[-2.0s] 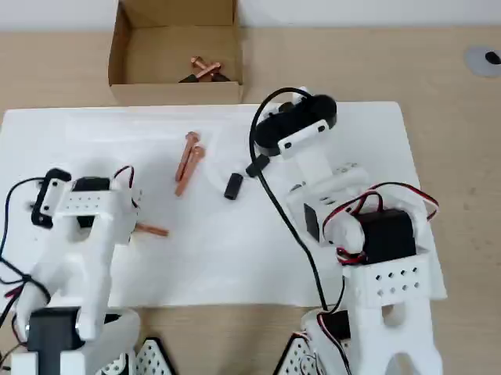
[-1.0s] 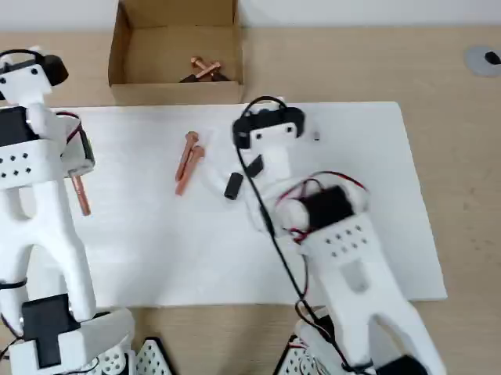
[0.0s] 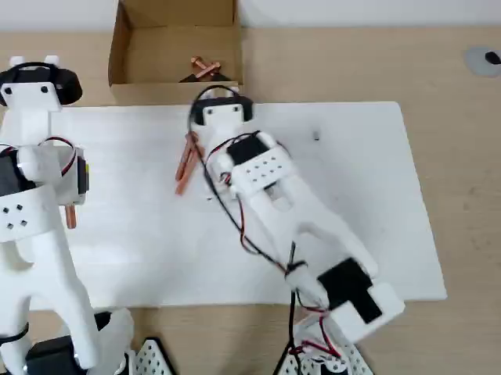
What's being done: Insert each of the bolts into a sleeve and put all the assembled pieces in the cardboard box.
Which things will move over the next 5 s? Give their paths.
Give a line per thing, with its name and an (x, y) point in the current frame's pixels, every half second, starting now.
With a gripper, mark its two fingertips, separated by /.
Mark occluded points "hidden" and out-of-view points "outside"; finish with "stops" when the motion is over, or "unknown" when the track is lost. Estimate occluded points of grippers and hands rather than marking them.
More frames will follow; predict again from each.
copper bolt: (69, 196) (70, 195) (71, 194) (72, 196) (74, 198) (44, 166) (36, 144) (53, 135) (86, 140) (114, 156) (120, 171)
black sleeve: hidden hidden (233, 186) (233, 190) (234, 200) hidden hidden hidden hidden hidden (170, 188)
left gripper: (63, 179)/(74, 177) (65, 178)/(75, 177) (66, 177)/(76, 176) (67, 178)/(77, 177) (68, 180)/(78, 179) (34, 162)/(52, 159) (19, 140)/(38, 128) (30, 135)/(47, 119) (63, 142)/(80, 127) (92, 155)/(110, 141) (99, 170)/(117, 156)
right gripper: (219, 180)/(251, 178) (221, 182)/(249, 182) (223, 184)/(247, 186) (226, 188)/(242, 192) (226, 197)/(242, 201) (214, 137)/(230, 137) (220, 157)/(236, 147) (200, 198)/(215, 184) (168, 199)/(182, 186) (166, 203)/(180, 190) (168, 200)/(182, 186)

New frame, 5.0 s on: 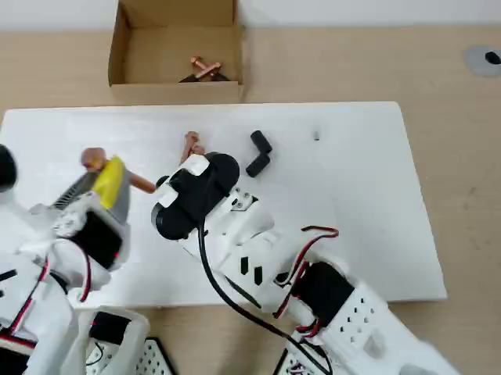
copper bolt: (120, 171) (130, 175) (139, 167) (125, 157) (135, 154) (138, 155) (141, 157) (145, 159) (152, 166) (159, 173) hidden
black sleeve: (170, 188) (170, 188) (171, 190) (171, 192) (179, 190) (179, 192) (179, 194) (179, 196) (180, 197) (181, 198) hidden
left gripper: (99, 170)/(117, 156) (110, 172)/(129, 159) (120, 159)/(139, 148) (106, 149)/(124, 138) (116, 146)/(133, 135) (119, 147)/(137, 136) (122, 148)/(140, 137) (126, 151)/(145, 140) (133, 158)/(152, 148) (141, 165)/(160, 156) (140, 184)/(161, 180)
right gripper: (168, 200)/(182, 186) (168, 200)/(182, 186) (168, 201)/(182, 187) (168, 202)/(182, 188) (171, 202)/(189, 184) (172, 204)/(190, 185) (172, 205)/(191, 187) (172, 207)/(191, 188) (173, 208)/(191, 190) (173, 209)/(191, 191) (180, 190)/(197, 174)

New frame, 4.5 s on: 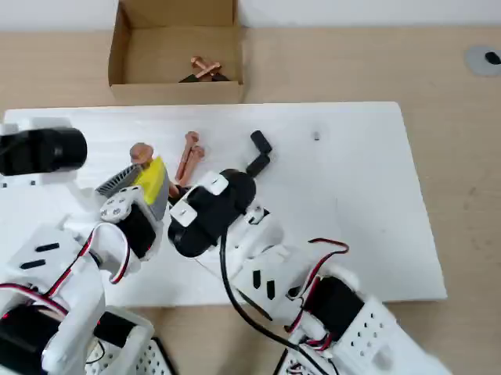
copper bolt: (159, 173) hidden hidden hidden hidden hidden hidden hidden (215, 73) stops
left gripper: (141, 165)/(160, 156) (140, 184)/(161, 180) (138, 204)/(163, 204) (127, 214)/(154, 216) (99, 210)/(127, 209) (77, 208)/(105, 205) (81, 213)/(108, 209) (79, 198)/(115, 191) (91, 192)/(136, 182) (139, 171)/(169, 168) (158, 145)/(183, 140)
right gripper: (173, 209)/(191, 191) (180, 190)/(197, 174) (187, 171)/(202, 157) (193, 143)/(207, 132) (196, 101)/(211, 93) (201, 70)/(216, 65) (208, 81)/(223, 77) (211, 71)/(245, 61) (240, 30)/(300, 8) (270, 48)/(357, 23) (292, 122)/(370, 101)

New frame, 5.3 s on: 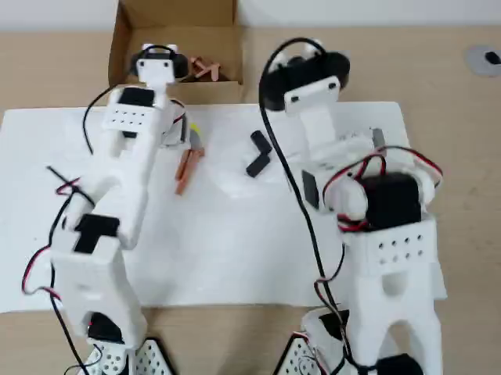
copper bolt: (186, 156) (186, 156) (182, 157) (160, 159) (143, 176) (135, 191) stops
black sleeve: (261, 142) (261, 142) (259, 142) (250, 143) (247, 144) hidden hidden hidden hidden (247, 144) (247, 144)
left gripper: (169, 132)/(195, 125) (181, 131)/(203, 125) (183, 136)/(197, 136) (160, 137)/(174, 137) (142, 151)/(156, 151) (134, 165)/(150, 166) (129, 174)/(151, 177) (122, 184)/(153, 188) (126, 186)/(153, 189) stops
right gripper: (297, 155)/(377, 130) (298, 168)/(380, 144) (298, 168)/(380, 144) (298, 168)/(380, 144) (295, 173)/(374, 151) (267, 178)/(337, 154) (243, 171)/(305, 147) (232, 158)/(288, 138) (232, 143)/(276, 132) (236, 143)/(271, 134) (236, 148)/(264, 140)

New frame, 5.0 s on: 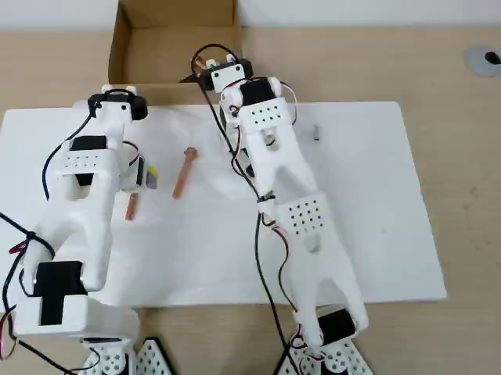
copper bolt: (134, 194) (134, 194) (134, 194) (134, 194) (134, 194) (131, 194) (130, 194) (131, 191) (139, 181) (111, 168) hidden
copper bolt: (185, 172) (185, 172) (185, 172) (175, 170) (158, 167) (146, 167) (141, 167) (143, 165) (150, 162) hidden hidden
left gripper: (127, 186)/(153, 187) (127, 186)/(153, 187) (127, 186)/(153, 187) (127, 187)/(153, 190) (127, 190)/(153, 193) (123, 201)/(153, 204) (123, 200)/(153, 203) (127, 189)/(150, 192) (133, 180)/(151, 185) (106, 165)/(122, 169) (92, 173)/(108, 177)
right gripper: (236, 148)/(264, 140) (238, 147)/(259, 140) (239, 148)/(256, 142) (244, 141)/(261, 136) (253, 130)/(270, 125) (258, 139)/(275, 134) (254, 152)/(271, 145) (250, 156)/(267, 149) (250, 156)/(267, 149) (249, 159)/(266, 152) (242, 163)/(258, 156)

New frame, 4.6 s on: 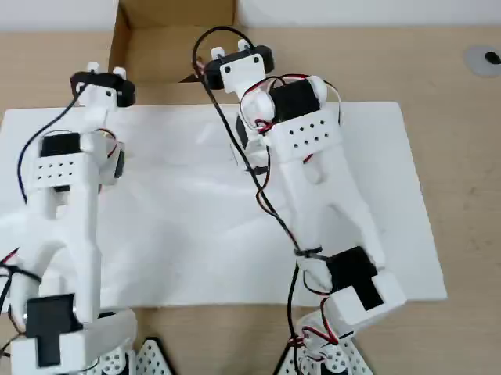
black sleeve: (259, 167) (251, 171) (242, 176) (235, 181) (230, 189) (224, 197) (223, 200) hidden hidden hidden (222, 203)
left gripper: (99, 162)/(114, 166) (91, 176)/(106, 179) (82, 191)/(99, 193) (79, 204)/(95, 207) (82, 216)/(98, 219) (86, 229)/(101, 232) (87, 234)/(103, 237) stops
right gripper: (249, 159)/(265, 153) (240, 164)/(256, 157) (231, 168)/(247, 160) (224, 176)/(240, 166) (220, 187)/(234, 176) (216, 198)/(228, 185) (214, 202)/(226, 189) (210, 200)/(221, 187) (207, 209)/(218, 195) (209, 212)/(221, 199) (214, 208)/(225, 195)

